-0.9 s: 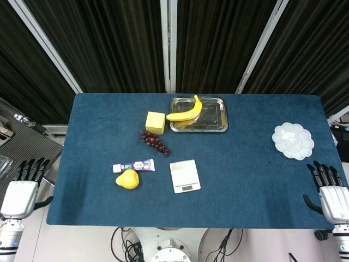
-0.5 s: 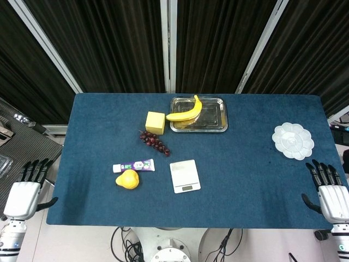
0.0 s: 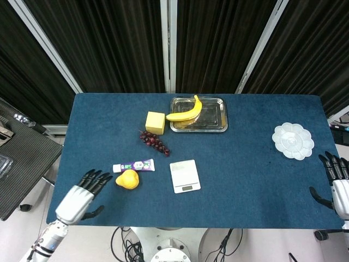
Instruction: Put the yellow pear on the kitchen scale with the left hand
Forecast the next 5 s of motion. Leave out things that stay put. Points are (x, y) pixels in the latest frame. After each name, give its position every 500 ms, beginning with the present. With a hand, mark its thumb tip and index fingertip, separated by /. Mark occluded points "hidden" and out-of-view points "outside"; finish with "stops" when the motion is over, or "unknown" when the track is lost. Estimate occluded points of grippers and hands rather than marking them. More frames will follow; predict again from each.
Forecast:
left robot hand: (103, 207)/(112, 177) (137, 212)/(151, 187) (156, 213)/(172, 191) (163, 211)/(181, 191) (165, 211)/(182, 192) (166, 211)/(183, 192) (164, 211)/(181, 191) (166, 211)/(181, 193) (166, 208)/(182, 189) (151, 199)/(165, 176) (139, 192)/(151, 167)
right robot hand: (311, 188)/(320, 156) (316, 183)/(328, 151) (322, 181)/(336, 148) (326, 180)/(342, 147) (324, 180)/(339, 148) (323, 181)/(337, 148) (321, 182)/(334, 149) (319, 182)/(332, 150) (319, 182)/(331, 150) (320, 180)/(333, 147) (320, 177)/(334, 145)

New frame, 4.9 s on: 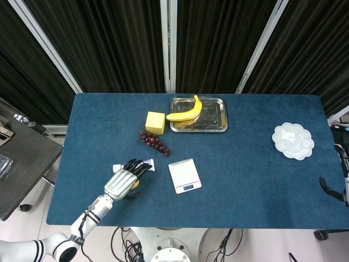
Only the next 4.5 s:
yellow pear: (128, 179) (128, 181) (131, 181) (152, 176) (169, 170) (178, 169) (182, 171) (185, 174) stops
left robot hand: (140, 193)/(152, 166) (136, 192)/(147, 171) (139, 191)/(146, 175) (160, 186)/(168, 171) (178, 180)/(186, 166) (188, 178)/(194, 164) (192, 179)/(199, 164) (194, 183)/(203, 161) (191, 186)/(203, 155) (153, 184)/(162, 150)
right robot hand: (321, 177)/(335, 145) (318, 178)/(331, 146) (318, 179)/(330, 147) (324, 177)/(339, 146) (332, 175)/(346, 144) (337, 175)/(348, 144) (338, 175)/(348, 144) (336, 175)/(348, 144) (336, 175)/(348, 144) (324, 178)/(338, 146)

